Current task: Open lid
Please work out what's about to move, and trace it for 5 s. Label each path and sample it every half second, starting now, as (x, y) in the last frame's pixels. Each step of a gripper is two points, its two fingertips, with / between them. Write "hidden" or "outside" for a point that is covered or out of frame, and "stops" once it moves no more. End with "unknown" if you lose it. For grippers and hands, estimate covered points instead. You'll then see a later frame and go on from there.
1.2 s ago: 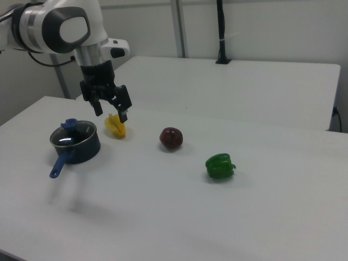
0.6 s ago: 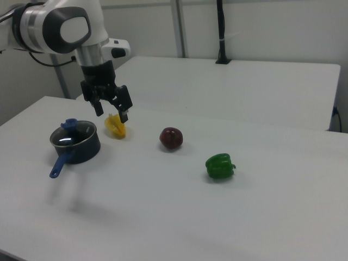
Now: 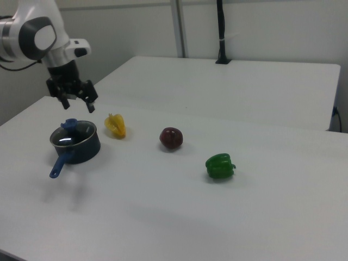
glass lid with blue knob: (73, 133) (73, 133) (73, 133) (73, 133) (73, 133) (73, 133) (73, 133) (72, 127) (91, 134) (125, 151) (144, 164)
gripper: (93, 111)/(70, 108) (74, 121)/(54, 117) (78, 128)/(60, 123) (80, 125)/(65, 121) (75, 126)/(60, 122) (76, 126)/(62, 123) (75, 126)/(64, 123) (75, 123)/(63, 121) (87, 113)/(76, 111) (126, 139)/(116, 136) (156, 162)/(144, 157)

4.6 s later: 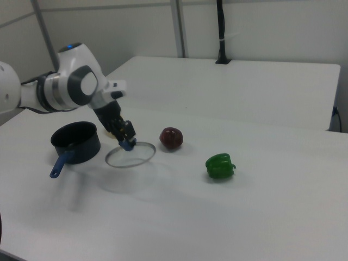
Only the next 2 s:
glass lid with blue knob: (130, 154) (147, 167) (159, 176) stops
gripper: (133, 145)/(122, 141) (156, 164)/(144, 160) (165, 170)/(152, 164) (161, 153)/(142, 148) (125, 119)/(105, 116)

